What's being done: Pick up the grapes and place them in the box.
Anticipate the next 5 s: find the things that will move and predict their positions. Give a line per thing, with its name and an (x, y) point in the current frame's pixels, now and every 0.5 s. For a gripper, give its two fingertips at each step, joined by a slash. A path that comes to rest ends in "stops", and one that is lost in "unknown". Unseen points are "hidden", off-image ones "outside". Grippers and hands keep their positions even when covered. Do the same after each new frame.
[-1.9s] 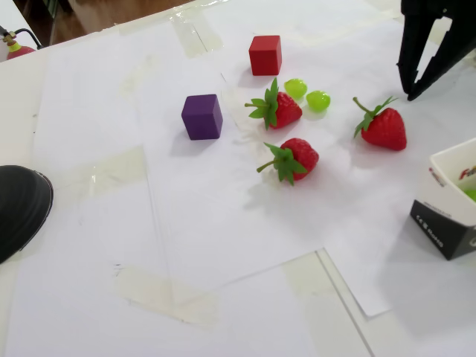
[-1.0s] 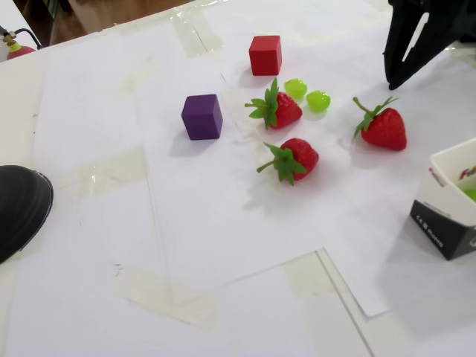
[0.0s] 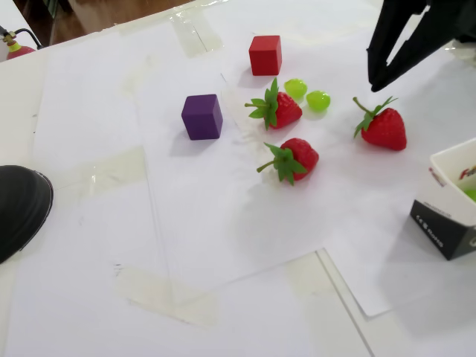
green grape: (295, 89) (295, 89) (295, 89) (295, 89) (295, 89) (295, 89) (295, 89) (295, 89) (294, 89) (289, 89) (283, 89)
black robot gripper: (372, 85)/(374, 91) (372, 72)/(374, 78) (372, 59)/(375, 65) (372, 46)/(375, 53) (350, 63)/(353, 70) (332, 79)/(338, 87) (316, 90)/(327, 100) (293, 92)/(309, 106) (277, 93)/(296, 110) (288, 93)/(308, 109) (299, 92)/(319, 107)

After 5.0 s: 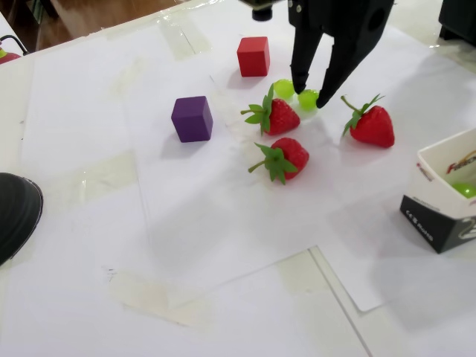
green grape: (309, 100) (308, 102) (306, 104) (318, 104) (390, 81) (463, 58) (467, 121) (470, 171) hidden hidden hidden
black robot gripper: (299, 92)/(319, 107) (294, 97)/(316, 113) (295, 100)/(314, 115) (315, 101)/(328, 113) (382, 80)/(399, 93) (448, 60)/(470, 74) (438, 85)/(473, 102) (415, 94)/(464, 112) (344, 46)/(401, 60) (293, 47)/(321, 61) (268, 42)/(299, 62)

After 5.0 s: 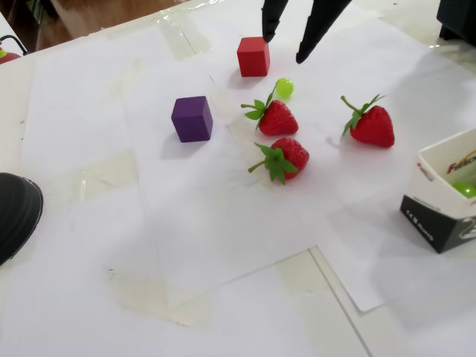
green grape: (284, 88) (284, 88) (284, 88) (284, 88) (285, 88) (292, 89) (296, 89) (298, 87) (304, 85) (311, 83) (368, 88)
black robot gripper: (268, 42)/(299, 62) (268, 65)/(300, 88) (266, 73)/(299, 96) (267, 80)/(298, 101) (272, 85)/(298, 102) (278, 89)/(298, 102) (273, 86)/(299, 103) (274, 82)/(302, 101) (288, 89)/(304, 100) (295, 92)/(304, 100) (308, 79)/(313, 85)

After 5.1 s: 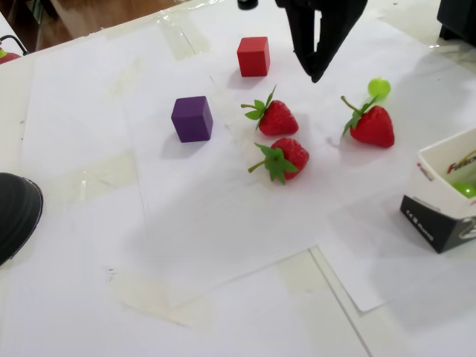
green grape: (379, 89) (348, 107) (351, 102) (348, 103) (346, 103) (343, 82) (340, 47) (371, 0) hidden hidden hidden
black robot gripper: (310, 76)/(315, 82) (351, 48)/(378, 54) (331, 82)/(373, 97) (329, 94)/(365, 107) (331, 100)/(361, 112) (333, 81)/(359, 91) (332, 46)/(355, 55) (368, 0)/(394, 2) outside (467, 114)/(475, 127) (421, 109)/(475, 128)

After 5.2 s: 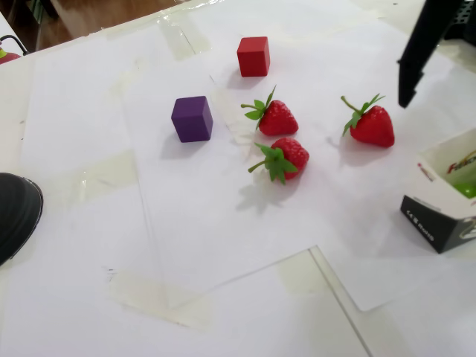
black robot gripper: (403, 106)/(475, 128) (383, 70)/(416, 84) (366, 49)/(369, 56) (364, 73)/(366, 80) (365, 78)/(367, 85) (367, 77)/(370, 84) (361, 73)/(364, 80) (374, 74)/(376, 81) (374, 74)/(376, 81) (381, 76)/(384, 83) (385, 77)/(388, 83)

